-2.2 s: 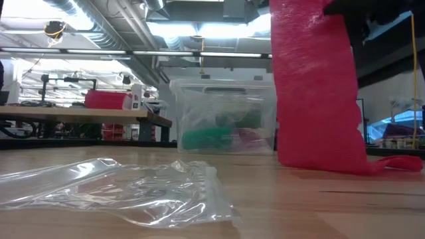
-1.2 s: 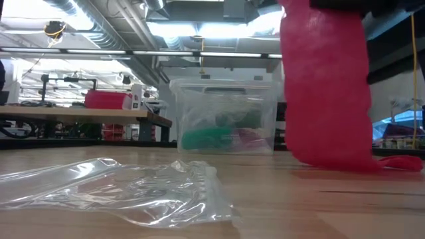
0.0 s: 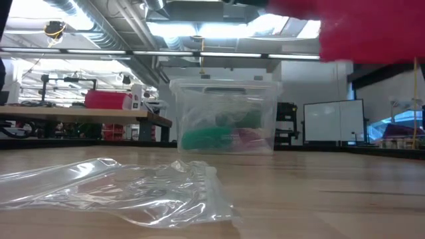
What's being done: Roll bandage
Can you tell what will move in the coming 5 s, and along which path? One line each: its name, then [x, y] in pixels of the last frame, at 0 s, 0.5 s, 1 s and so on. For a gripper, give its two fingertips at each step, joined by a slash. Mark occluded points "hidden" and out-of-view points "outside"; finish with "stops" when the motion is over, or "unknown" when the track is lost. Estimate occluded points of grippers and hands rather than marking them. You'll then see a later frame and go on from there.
red bandage: [364, 27] [337, 12] [335, 15] [341, 22] [354, 32] [353, 66] [345, 65] [346, 49] [346, 51] [340, 78] [334, 106]
robot's left gripper: [275, 10]/[275, 10] [295, 6]/[295, 6] outside outside [322, 22]/[323, 21] [319, 59]/[320, 58] [315, 63]/[315, 63] [315, 62]/[315, 61] [320, 55]/[320, 54] [317, 69]/[318, 68] [290, 132]/[291, 132]
robot's right gripper: outside outside outside outside [281, 23]/[289, 28] [295, 42]/[298, 51] [320, 19]/[321, 36] [291, 9]/[296, 19] [288, 27]/[297, 30] [295, 55]/[302, 62] [316, 41]/[321, 50]

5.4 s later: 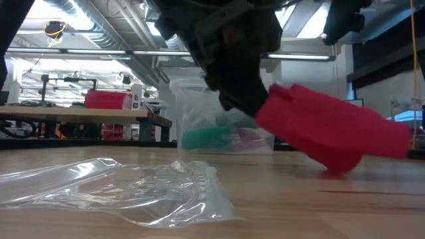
red bandage: [330, 127] [332, 104] [334, 85] [331, 71] [329, 70] [325, 95] [308, 59] [299, 37] [303, 38] [295, 45] [296, 45]
robot's left gripper: [273, 121]/[273, 120] [292, 87]/[293, 87] [292, 87]/[292, 87] [291, 88]/[291, 88] [295, 83]/[295, 82] [301, 74]/[301, 73] outside outside outside outside outside
robot's right gripper: [324, 34]/[326, 45] [351, 44]/[340, 54] [349, 70]/[338, 73] [340, 45]/[338, 46] [334, 28]/[334, 28] [330, 57]/[331, 57] [354, 19]/[346, 26] [349, 25]/[339, 28] [338, 24]/[330, 24] [345, 37]/[334, 37] [333, 31]/[322, 32]

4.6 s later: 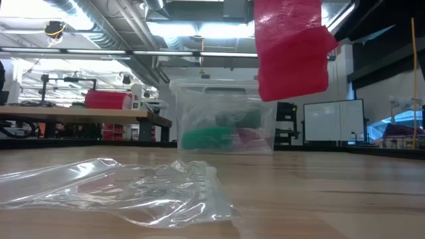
red bandage: [293, 46] [297, 45] [299, 44] [300, 44] [304, 45] [289, 62] [282, 73] [285, 77] [292, 79] [299, 82] [300, 79]
robot's right gripper: [348, 38]/[336, 39] [335, 33]/[322, 35] [336, 50]/[326, 49] [331, 53]/[323, 52] [328, 67]/[327, 67] [331, 77]/[328, 78] [329, 5]/[321, 16] [296, 1]/[293, 13] [288, 2]/[287, 4] [296, 39]/[296, 39] [282, 33]/[282, 33]

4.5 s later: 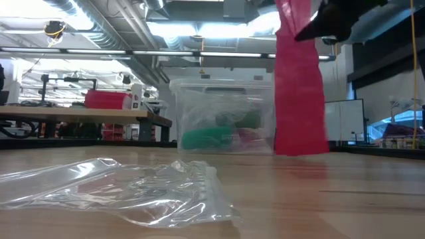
red bandage: [299, 82] [300, 79] [300, 75] [300, 72] [293, 72] [292, 70] [297, 59] [295, 38] [293, 17] [310, 5] hidden
robot's left gripper: outside outside outside outside outside outside outside outside [266, 23]/[266, 23] [284, 3]/[284, 3] outside
robot's right gripper: [296, 39]/[296, 39] [282, 33]/[282, 33] outside/[276, 7] outside/[296, 13] [273, 5]/[269, 20] [266, 13]/[266, 14] outside outside outside outside outside

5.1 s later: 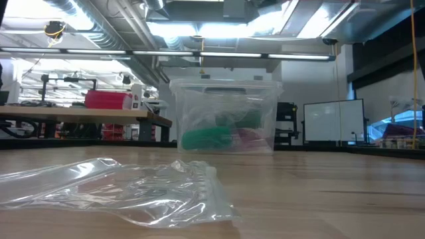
red bandage: hidden hidden [280, 8] [278, 3] hidden hidden [281, 9] [264, 20] [264, 39] [264, 59] [264, 76]
robot's left gripper: outside outside outside outside outside outside outside [235, 13]/[235, 13] [226, 32]/[226, 32] stops
robot's right gripper: outside outside [265, 20]/[265, 20] [261, 7]/[266, 20] outside outside [281, 6]/[289, 22] [271, 29]/[281, 48] [295, 11]/[303, 29] [298, 8]/[304, 30] [335, 48]/[343, 64]

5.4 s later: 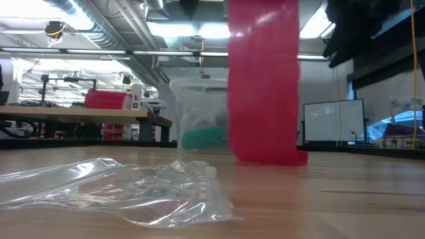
red bandage: [264, 81] [268, 69] [258, 61] [258, 61] [264, 51] [281, 31] [305, 8] [299, 14] [292, 21] [297, 12] [305, 1]
robot's left gripper: outside outside outside outside outside outside outside [239, 20]/[239, 20] [257, 32]/[258, 32] [270, 26]/[270, 26] outside
robot's right gripper: [323, 57]/[329, 67] [292, 56]/[298, 62] [303, 40]/[297, 54] [272, 42]/[269, 51] [258, 42]/[258, 44] [271, 24]/[271, 24] outside outside outside outside outside

